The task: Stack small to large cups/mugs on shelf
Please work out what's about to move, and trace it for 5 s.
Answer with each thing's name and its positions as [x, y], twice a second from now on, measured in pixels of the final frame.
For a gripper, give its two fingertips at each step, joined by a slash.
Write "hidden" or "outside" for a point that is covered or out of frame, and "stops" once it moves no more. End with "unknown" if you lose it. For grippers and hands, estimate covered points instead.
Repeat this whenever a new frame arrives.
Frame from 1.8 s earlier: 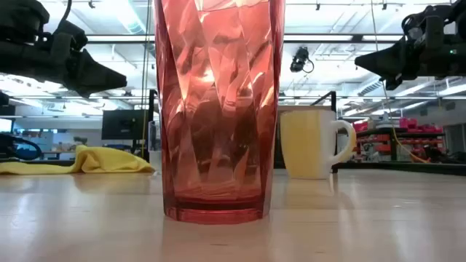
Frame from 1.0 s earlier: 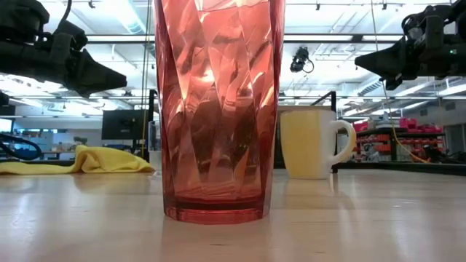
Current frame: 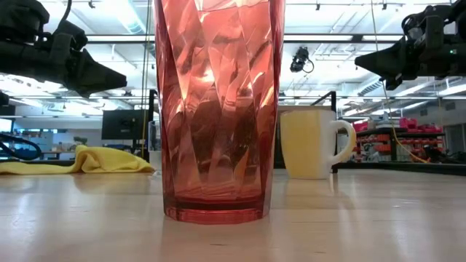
robot's left gripper: [126, 83]/[125, 79] [126, 83]/[125, 79] [126, 83]/[125, 79] [126, 83]/[125, 79] [127, 76]/[126, 72] [124, 31]/[118, 22] [132, 31]/[127, 18] [149, 65]/[148, 54] [144, 107]/[145, 101] [161, 108]/[163, 104] [164, 104]/[168, 99]
robot's right gripper: [354, 63]/[353, 64] [354, 63]/[353, 64] [354, 63]/[353, 64] [354, 63]/[353, 64] [354, 62]/[353, 63] [354, 55]/[354, 56] [355, 50]/[354, 55] [355, 51]/[353, 57] [355, 69]/[354, 75] [355, 71]/[354, 77] [354, 80]/[353, 87]

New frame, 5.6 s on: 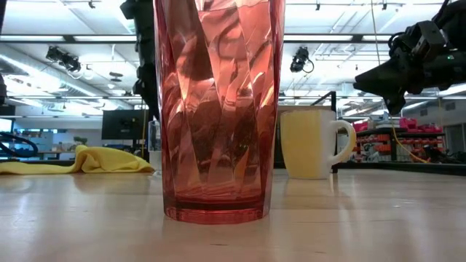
small clear glass: [166, 148] [166, 148] [166, 148] [159, 148] [150, 143] hidden hidden hidden hidden hidden hidden
robot's left gripper: [164, 123]/[169, 120] [162, 131]/[167, 128] [164, 131]/[166, 130] [165, 131]/[166, 131] [160, 124]/[160, 124] [180, 71]/[180, 71] [197, 44]/[197, 44] [187, 64]/[187, 64] [187, 79]/[187, 79] [192, 80]/[192, 80] [194, 81]/[194, 81]

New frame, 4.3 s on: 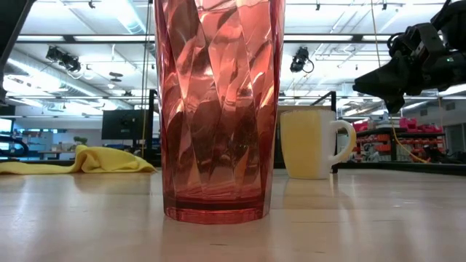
robot's left gripper: [190, 78]/[190, 78] [193, 81]/[193, 81] [195, 81]/[195, 81] [187, 75]/[188, 76] [168, 65]/[170, 65] [157, 78]/[158, 78] [171, 81]/[172, 81] [184, 79]/[185, 79] [185, 79]/[186, 79] [184, 79]/[185, 79] [180, 80]/[182, 80]
robot's right gripper: [354, 85]/[352, 90] [354, 85]/[352, 91] [354, 85]/[352, 91] [352, 77]/[350, 82] [327, 40]/[326, 44] [259, 53]/[259, 54] [228, 78]/[228, 78] [222, 83]/[222, 83] [214, 83]/[214, 83] [209, 77]/[209, 77] [213, 81]/[213, 81]

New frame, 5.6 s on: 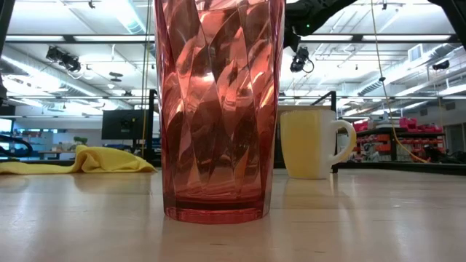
yellow and white mug: [314, 144] [314, 144] [314, 144] [314, 144] [314, 144] [314, 144] [314, 144] [314, 144] [314, 144] [314, 144] [299, 144]
robot's left gripper: [188, 78]/[189, 78] [183, 79]/[185, 79] [180, 80]/[181, 80] [182, 80]/[183, 79] [166, 81]/[168, 81] [146, 72]/[148, 72] [144, 51]/[145, 50] [126, 43]/[127, 43] [109, 85]/[111, 87] [116, 118]/[117, 119] [120, 116]/[121, 117]
robot's right gripper: [207, 73]/[207, 73] [213, 75]/[213, 75] [221, 83]/[221, 83] [218, 87]/[218, 87] [231, 74]/[231, 75] [282, 2]/[282, 4] [343, 14]/[343, 16] [366, 55]/[367, 58] [381, 92]/[382, 94] [350, 130]/[351, 131] [324, 135]/[326, 136]

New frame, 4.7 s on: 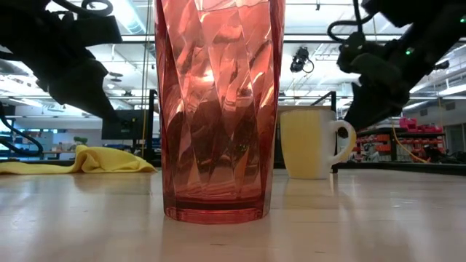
yellow and white mug: [314, 144] [289, 143] [284, 144] [283, 144] [282, 144] [277, 144] [272, 144] stops
robot's left gripper: [118, 118]/[119, 119] [123, 116]/[124, 117] [159, 113]/[160, 114] [189, 131]/[191, 132] [199, 124]/[200, 124] [216, 134]/[217, 133] [241, 146]/[242, 145] [256, 140]/[257, 138] [257, 140]/[257, 139] [262, 140]/[263, 138] [265, 137]/[266, 134]
robot's right gripper: [340, 136]/[341, 137] [312, 130]/[314, 131] [309, 136]/[311, 137] [304, 131]/[306, 133] [321, 139]/[322, 140] [300, 137]/[302, 138] [280, 155]/[282, 155] [296, 160]/[298, 159] [324, 170]/[324, 169] [318, 165]/[319, 164] [300, 158]/[302, 157]

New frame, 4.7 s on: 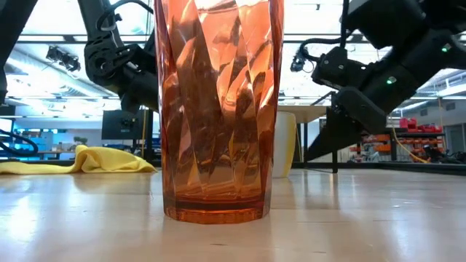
yellow and white mug: [270, 144] [269, 144] [268, 144] [267, 144] [274, 144] [279, 144] [281, 142] [281, 142] [280, 142] [286, 143] [289, 135]
robot's left gripper: [265, 138]/[266, 134] [265, 137]/[266, 134] [266, 137]/[267, 133] [272, 142]/[274, 139] [288, 151]/[291, 148] [290, 148]/[292, 146] [292, 141]/[294, 139] [293, 139]/[294, 138] [291, 145]/[292, 144] [301, 152]/[303, 152] [309, 145]/[311, 146]
robot's right gripper: [306, 159]/[307, 158] [291, 152]/[293, 151] [274, 138]/[275, 138] [271, 134]/[272, 134] [278, 143]/[279, 143] [279, 141]/[281, 141] [303, 121]/[304, 122] [322, 128]/[323, 129] [323, 129]/[323, 129] [323, 129]/[323, 129] [330, 132]/[330, 132]

